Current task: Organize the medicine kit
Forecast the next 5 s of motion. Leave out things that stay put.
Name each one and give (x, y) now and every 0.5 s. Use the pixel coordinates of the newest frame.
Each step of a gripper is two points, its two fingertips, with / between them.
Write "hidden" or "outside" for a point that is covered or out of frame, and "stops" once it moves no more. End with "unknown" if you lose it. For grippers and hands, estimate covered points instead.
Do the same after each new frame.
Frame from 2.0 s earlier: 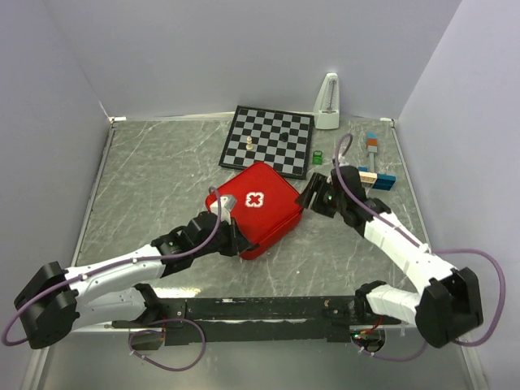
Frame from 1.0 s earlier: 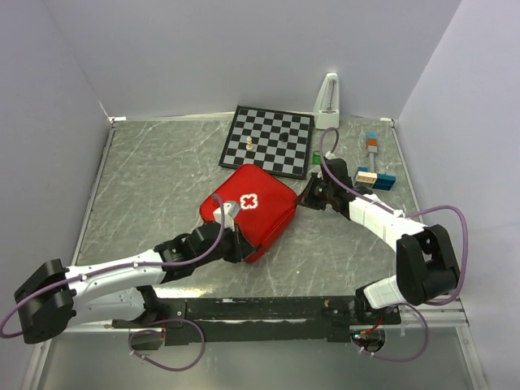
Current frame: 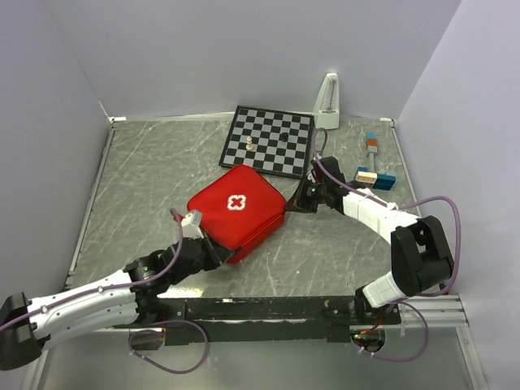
red first aid kit: (237, 214) (252, 214) (276, 211) (278, 210) (278, 210) (279, 209) stops
robot's left gripper: (232, 252)/(232, 252) (231, 254)/(231, 254) (219, 263)/(219, 263) (217, 258)/(221, 258) (247, 250)/(268, 249) (251, 232)/(261, 230) (252, 227)/(258, 225) (245, 227)/(259, 225) (274, 247)/(294, 249) (279, 255)/(294, 255) (264, 247)/(281, 245)
robot's right gripper: (287, 207)/(287, 207) (293, 212)/(293, 212) (322, 200)/(322, 200) (319, 192)/(328, 198) (303, 207)/(307, 208) (298, 241)/(299, 241) (281, 253)/(281, 253) (296, 239)/(299, 238) (307, 222)/(313, 221) (308, 222)/(313, 221) (320, 202)/(341, 209)

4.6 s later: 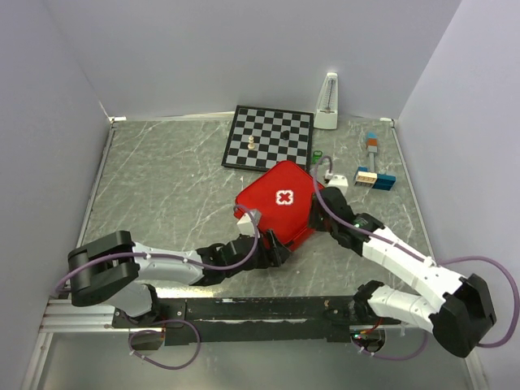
red first aid kit: (283, 209) (283, 209) (282, 209) (278, 209) (276, 211) stops
robot's left gripper: (274, 253)/(291, 253) (259, 245)/(276, 241) (256, 235)/(271, 231) (247, 229)/(260, 225) (238, 239)/(251, 240) (251, 256)/(266, 256) (257, 253)/(271, 253) (258, 253)/(266, 252) (261, 253)/(265, 253) (266, 253)/(266, 253) (256, 253)/(256, 253)
robot's right gripper: (310, 217)/(321, 218) (327, 191)/(346, 202) (309, 189)/(329, 198) (303, 197)/(324, 204) (289, 212)/(308, 213) (278, 223)/(296, 222) (278, 223)/(297, 222) (278, 223)/(296, 222) (277, 223)/(296, 222) (277, 223)/(296, 222) (282, 223)/(303, 223)

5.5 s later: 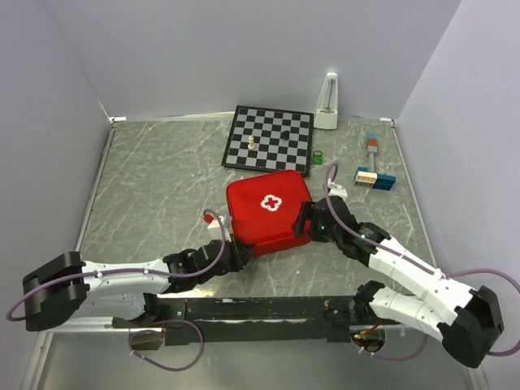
red first aid kit: (271, 213) (267, 212) (263, 211) (260, 212) (256, 214) (257, 212) (267, 214) (266, 214) (262, 215) (260, 216) (259, 218)
robot's left gripper: (252, 254)/(252, 254) (253, 256)/(253, 256) (253, 257)/(253, 257) (242, 257)/(242, 257) (232, 256)/(232, 256) (245, 257)/(245, 257) (277, 264)/(277, 264) (289, 264)/(289, 264) (279, 264)/(279, 264) (266, 262)/(266, 262) (264, 262)/(264, 262)
robot's right gripper: (294, 226)/(316, 230) (303, 225)/(318, 231) (311, 218)/(311, 218) (309, 215)/(309, 215) (305, 208)/(318, 214) (283, 232)/(299, 237) (277, 239)/(294, 245) (281, 247)/(292, 252) (283, 249)/(283, 249) (279, 252)/(279, 252) (276, 254)/(276, 254)

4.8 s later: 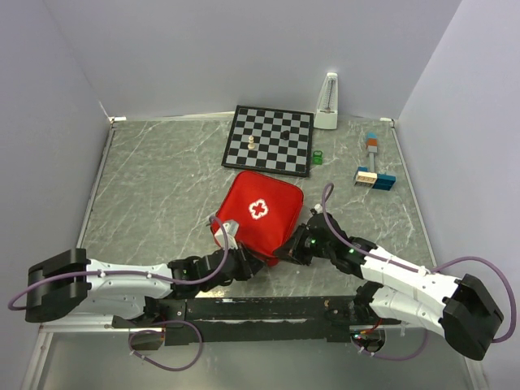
red first aid kit: (258, 218) (262, 216) (267, 214) (275, 217) (280, 221) (277, 221) (272, 219) stops
robot's left gripper: (264, 262)/(264, 262) (262, 258)/(262, 258) (265, 256)/(265, 256) (262, 253)/(262, 253) (204, 250)/(204, 250) (231, 258)/(237, 258) (260, 265)/(274, 273) (262, 259)/(279, 267) (263, 261)/(278, 269) (253, 246)/(267, 250) (253, 216)/(264, 214)
robot's right gripper: (276, 253)/(277, 254) (275, 251)/(275, 251) (281, 249)/(281, 250) (285, 255)/(285, 255) (295, 260)/(296, 260) (294, 258)/(294, 259) (288, 256)/(288, 257) (282, 252)/(291, 258) (295, 246)/(300, 247) (297, 242)/(302, 242) (286, 241)/(290, 241)

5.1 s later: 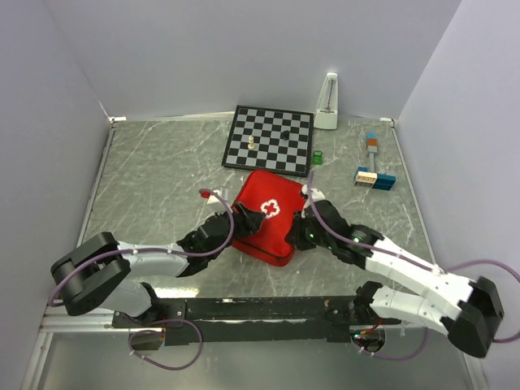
robot's left gripper: (253, 216)/(264, 214) (238, 226)/(250, 226) (259, 261)/(269, 268) (271, 258)/(283, 263) (273, 258)/(278, 259) (277, 258)/(277, 258) (270, 256)/(270, 256) (263, 253)/(263, 253) (288, 255)/(288, 255) (301, 255)/(301, 255) (300, 255)/(300, 255)
robot's right gripper: (286, 238)/(288, 238) (276, 224)/(277, 224) (268, 222)/(268, 222) (268, 221)/(269, 221) (268, 219)/(269, 219) (272, 220)/(273, 220) (279, 224)/(287, 227) (297, 246)/(307, 248) (296, 239)/(307, 242) (300, 238)/(308, 239) (286, 235)/(292, 235)

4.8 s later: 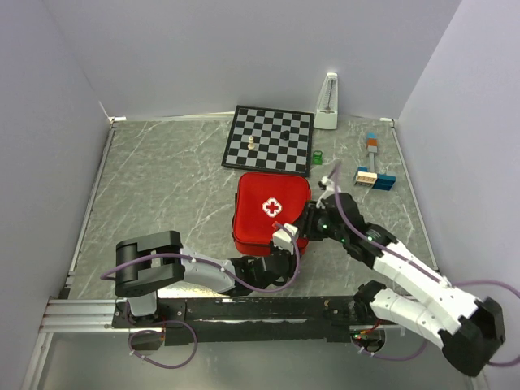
red first aid kit: (272, 214) (269, 214) (266, 215) (264, 215) (261, 214) (269, 215) (282, 218) (286, 220) (281, 219) (275, 218) (271, 215)
robot's left gripper: (301, 255)/(301, 255) (289, 256)/(289, 256) (264, 254)/(264, 254) (231, 243)/(231, 243) (220, 233)/(220, 233) (230, 245)/(230, 245) (297, 258)/(297, 258) (305, 259)/(305, 259) (283, 262)/(283, 262) (246, 256)/(246, 256) (227, 243)/(227, 243)
robot's right gripper: (289, 227)/(296, 228) (283, 233)/(288, 233) (277, 233)/(281, 233) (276, 234)/(280, 234) (271, 232)/(279, 231) (291, 239)/(315, 240) (301, 238)/(325, 241) (303, 230)/(320, 233) (300, 233)/(300, 233) (290, 232)/(290, 232) (282, 229)/(282, 229)

